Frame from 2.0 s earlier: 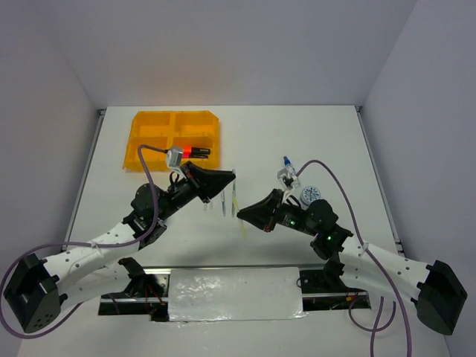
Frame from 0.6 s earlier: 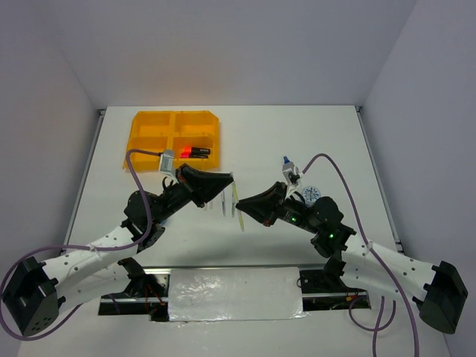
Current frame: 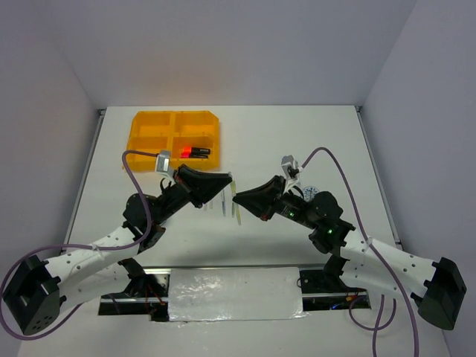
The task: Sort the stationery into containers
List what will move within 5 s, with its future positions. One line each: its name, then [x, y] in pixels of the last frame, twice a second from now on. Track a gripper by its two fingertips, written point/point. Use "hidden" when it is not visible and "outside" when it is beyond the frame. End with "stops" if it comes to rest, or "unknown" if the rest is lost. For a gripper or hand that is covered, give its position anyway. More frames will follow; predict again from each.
yellow pen: [237, 200] [232, 188] [232, 184] [232, 182] [230, 188] [229, 190] [227, 189] [226, 186] [224, 181] [222, 176] [220, 169]
clear pen cap: [231, 177] [230, 167] [229, 164] [227, 162] [226, 169] [225, 172] [223, 171] [220, 167] [215, 162] [211, 157] [210, 151]
robot's left gripper: [230, 177]/[230, 177] [231, 166]/[231, 166] [230, 166]/[232, 168] [232, 172]/[233, 174] [231, 182]/[231, 184] [227, 170]/[235, 194] [217, 156]/[227, 174] [223, 162]/[225, 165] [223, 161]/[223, 161] [221, 159]/[221, 159] [181, 160]/[206, 161]
robot's right gripper: [234, 195]/[234, 194] [230, 184]/[231, 183] [231, 184]/[232, 183] [230, 180]/[231, 179] [217, 193]/[219, 186] [217, 194]/[218, 192] [215, 193]/[216, 190] [211, 190]/[212, 187] [210, 183]/[211, 180] [209, 179]/[210, 177] [206, 156]/[207, 154]

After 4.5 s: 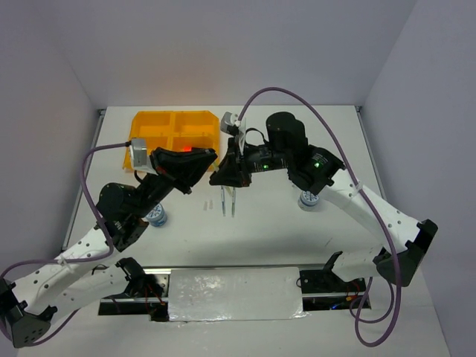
yellow pen: [222, 176] [220, 170] [218, 163] [216, 161] [214, 163] [213, 158] [196, 132] [194, 118] [198, 115] [194, 124] [192, 129]
clear pen cap: [211, 158] [210, 152] [209, 145] [208, 143] [205, 145] [205, 141] hidden hidden hidden hidden [185, 127]
robot's left gripper: [221, 159]/[221, 159] [185, 160]/[209, 161] [181, 153]/[205, 155] [200, 151]/[216, 155] [204, 150]/[217, 154] [212, 148]/[214, 148] [179, 116]/[180, 115] [186, 97]/[187, 96] [186, 104]/[191, 100] [178, 104]/[194, 92] [152, 124]/[172, 111]
robot's right gripper: [209, 179]/[209, 177] [207, 160]/[207, 157] [203, 165]/[204, 163] [207, 166]/[207, 163] [202, 170]/[203, 168] [201, 176]/[204, 164] [246, 165]/[265, 154] [251, 179]/[269, 170] [245, 181]/[262, 172] [241, 177]/[259, 173] [235, 189]/[248, 189]

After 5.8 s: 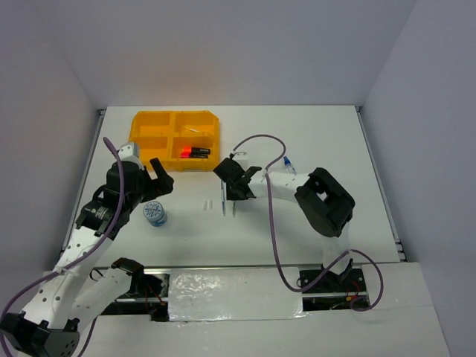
green pen: [234, 199] [249, 197] [261, 196] [262, 197] [262, 197] [262, 197] [262, 198] [256, 200] [238, 204] [227, 204] [227, 203]
clear pen cap: [205, 206] [205, 206] [205, 206] [205, 206] [205, 206] [205, 206] [206, 207] [206, 208] [211, 177] [214, 164] [216, 171]
robot's left gripper: [147, 186]/[171, 179] [169, 190]/[193, 187] [194, 201]/[205, 201] [198, 200]/[207, 200] [197, 202]/[206, 203] [197, 203]/[202, 203] [195, 205]/[201, 205] [199, 206]/[200, 206] [207, 163]/[209, 163] [216, 160]/[217, 161] [214, 164]/[214, 165]
robot's right gripper: [233, 196]/[239, 196] [239, 197]/[239, 197] [262, 193]/[262, 193] [264, 194]/[264, 194] [264, 195]/[264, 195] [263, 193]/[263, 193] [263, 195]/[263, 195] [261, 195]/[261, 195] [236, 204]/[236, 204] [224, 203]/[224, 203] [225, 200]/[225, 200]

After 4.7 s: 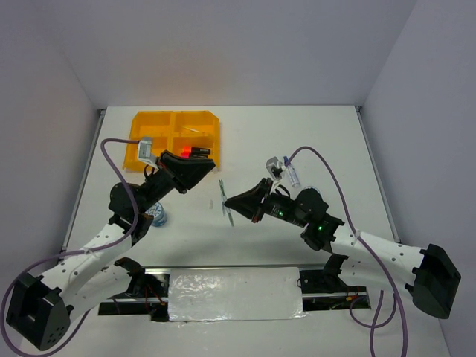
green pen: [227, 203] [227, 202] [226, 202] [225, 200] [220, 197] [217, 193] [214, 189] [211, 184] stops
clear pen cap: [215, 168] [216, 172] [216, 173] [216, 173] [211, 173] [208, 171] [205, 167] [202, 162] stops
robot's left gripper: [213, 161]/[213, 162] [215, 166]/[215, 166] [215, 165]/[215, 166] [215, 167]/[215, 167] [213, 171]/[213, 171] [208, 163]/[208, 163] [206, 165]/[210, 171] [211, 172]/[212, 173] [211, 173]/[211, 175] [209, 165]/[214, 179] [204, 145]/[210, 154]
robot's right gripper: [225, 201]/[225, 201] [225, 200]/[225, 200] [225, 199]/[225, 199] [224, 198]/[224, 198] [221, 194]/[221, 194] [214, 186]/[214, 186] [213, 183]/[213, 183] [210, 181]/[210, 181] [203, 194]/[205, 187] [202, 195]/[203, 193] [202, 195]/[203, 193]

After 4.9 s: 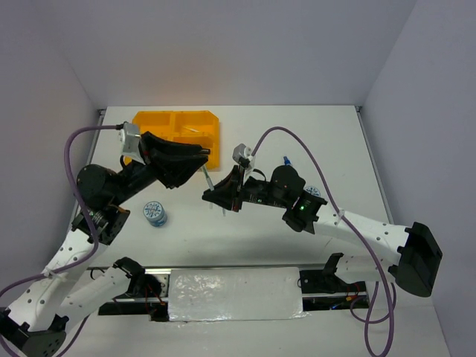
green pen: [210, 183] [210, 182] [209, 177] [206, 180] [201, 170] [201, 161] [198, 133] [197, 112] [198, 114] [196, 120] [195, 122]
clear pen cap: [202, 163] [203, 162] [202, 159] [196, 163] [193, 151] [193, 142] hidden hidden hidden [186, 120] [186, 120]
robot's left gripper: [202, 146]/[208, 156] [209, 153]/[211, 155] [210, 151]/[210, 152] [207, 159]/[207, 159] [196, 159]/[203, 161] [208, 157]/[208, 157] [189, 124]/[189, 124] [192, 105]/[192, 105] [184, 108]/[197, 97] [165, 86]/[182, 71] [143, 164]/[165, 152]
robot's right gripper: [202, 196]/[203, 193] [202, 192]/[203, 190] [202, 186]/[203, 184] [205, 193]/[206, 192] [192, 184]/[193, 182] [195, 181]/[201, 170] [235, 177]/[256, 164] [238, 189]/[257, 176] [233, 190]/[251, 177] [220, 177]/[243, 174] [219, 193]/[231, 191]

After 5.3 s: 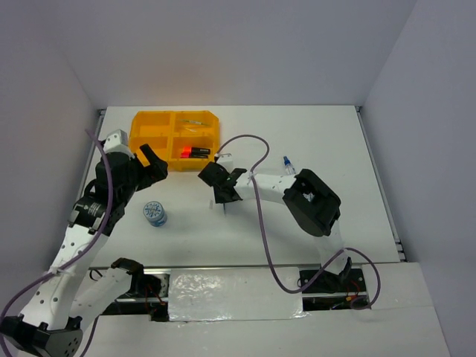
blue pen: [223, 198] [245, 200] [264, 191] [264, 193] [250, 199] [229, 206] [215, 201] [214, 201] [214, 199] [214, 198] [213, 196]
clear pen cap: [210, 204] [210, 204] [210, 204] [211, 204] [215, 190] [211, 170] [205, 170] stops
robot's left gripper: [141, 173]/[165, 163] [176, 188]/[200, 185] [201, 201]/[215, 202] [204, 201]/[212, 201] [210, 200]/[210, 200] [208, 163]/[208, 163] [203, 164]/[203, 164] stops
robot's right gripper: [222, 198]/[229, 197] [247, 199]/[247, 199] [267, 190]/[267, 190] [265, 191]/[265, 191] [252, 195]/[252, 195] [227, 209]/[227, 209] [215, 201]/[215, 201] [214, 201]/[214, 201] [215, 201]/[215, 201] [214, 199]/[214, 199] [214, 194]/[214, 194]

